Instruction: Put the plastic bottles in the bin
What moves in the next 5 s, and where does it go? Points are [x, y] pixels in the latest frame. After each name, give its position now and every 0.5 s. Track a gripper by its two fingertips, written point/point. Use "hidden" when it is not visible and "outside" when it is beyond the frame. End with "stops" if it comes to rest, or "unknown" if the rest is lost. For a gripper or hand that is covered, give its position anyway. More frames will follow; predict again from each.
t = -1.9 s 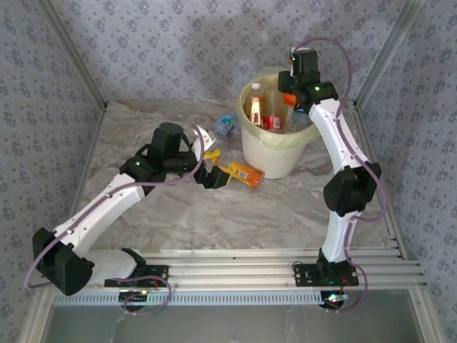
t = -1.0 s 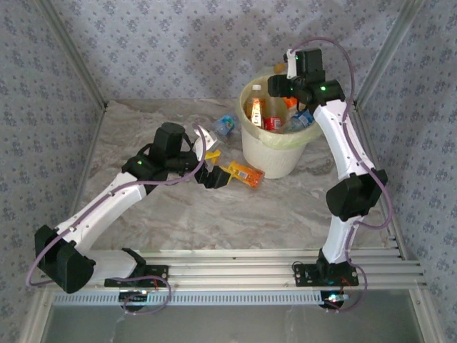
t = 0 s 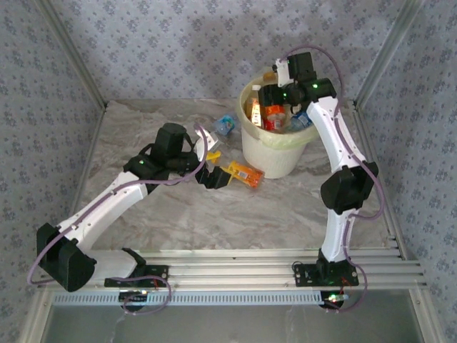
orange-label soda bottle: [273, 104] [276, 107] [275, 112] [272, 118] stops
robot's left gripper: [220, 156]/[233, 174] [220, 156]/[233, 174] [217, 160]/[232, 177] [211, 161]/[230, 171] [204, 168]/[225, 160] [216, 171]/[233, 155] [222, 172]/[236, 156] [226, 169]/[234, 159] [222, 167]/[231, 160] [225, 164]/[234, 158] [228, 166]/[236, 161]
robot's right gripper: [264, 92]/[282, 91] [270, 90]/[283, 90] [273, 90]/[294, 92] [279, 114]/[299, 115] [277, 154]/[298, 151] [270, 179]/[291, 175] [268, 183]/[290, 178] [268, 183]/[291, 179] [256, 188]/[278, 183] [237, 178]/[257, 176] [231, 178]/[246, 177]

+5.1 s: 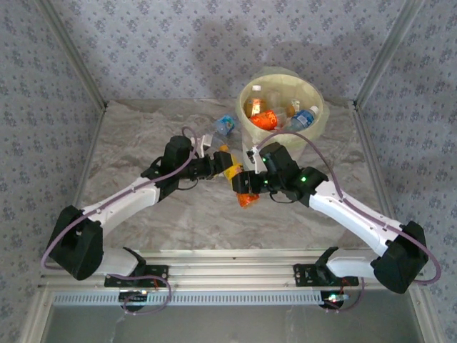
yellow-orange label juice bottle: [239, 178] [244, 178] [263, 139] [282, 99] [296, 80] [293, 85] [289, 90] [288, 92] stops
robot's left gripper: [228, 167]/[236, 161] [225, 157]/[238, 150] [212, 149]/[228, 161] [208, 155]/[224, 172] [207, 155]/[224, 170] [210, 156]/[226, 169] [209, 156]/[226, 168] [207, 155]/[225, 167] [207, 155]/[224, 167] [200, 152]/[219, 160] [192, 139]/[213, 144]
robot's right gripper: [232, 178]/[245, 177] [239, 175]/[250, 174] [276, 124]/[291, 122] [287, 88]/[303, 84] [297, 80]/[312, 75] [291, 83]/[308, 76] [281, 78]/[304, 72] [273, 72]/[293, 71] [269, 80]/[287, 78] [278, 76]/[300, 75] [283, 110]/[305, 108]

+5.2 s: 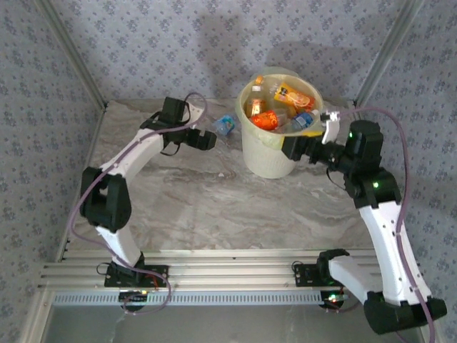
clear water bottle with blue cap: [220, 129] [220, 129] [220, 129] [221, 130] [220, 132] [217, 138] [228, 161] [242, 173] [250, 166] [284, 132] [296, 96]
robot's left gripper: [193, 134]/[213, 140] [199, 132]/[217, 140] [205, 133]/[219, 140] [210, 138]/[222, 143] [211, 145]/[221, 147] [210, 152]/[221, 154] [221, 182]/[231, 185] [236, 195]/[245, 201] [233, 191]/[250, 203] [218, 153]/[236, 173] [208, 144]/[225, 159]
robot's right gripper: [283, 133]/[303, 131] [279, 166]/[295, 166] [280, 166]/[296, 169] [281, 168]/[297, 171] [282, 169]/[298, 172] [276, 168]/[289, 173] [254, 169]/[269, 172] [233, 165]/[248, 168] [238, 159]/[251, 159] [277, 119]/[293, 119] [288, 83]/[310, 80]

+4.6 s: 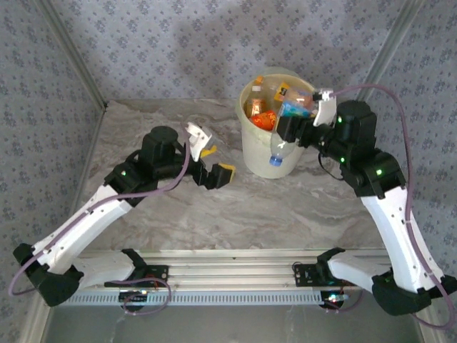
clear water bottle with blue cap: [289, 126] [297, 91] [288, 92] [278, 98] [274, 100] stops
robot's left gripper: [215, 150]/[233, 168] [208, 147]/[225, 161] [210, 148]/[226, 163] [210, 150]/[226, 165] [210, 150]/[226, 165] [210, 150]/[226, 165] [209, 151]/[226, 165] [203, 149]/[222, 162] [196, 151]/[217, 161] [163, 172]/[189, 177] [138, 172]/[165, 172]
robot's right gripper: [281, 113]/[298, 113] [288, 80]/[310, 76] [279, 80]/[298, 69] [267, 86]/[287, 71] [267, 97]/[289, 80] [275, 92]/[303, 82] [274, 122]/[302, 118] [291, 163]/[319, 159] [306, 175]/[334, 177] [325, 176]/[351, 185] [309, 164]/[334, 168]

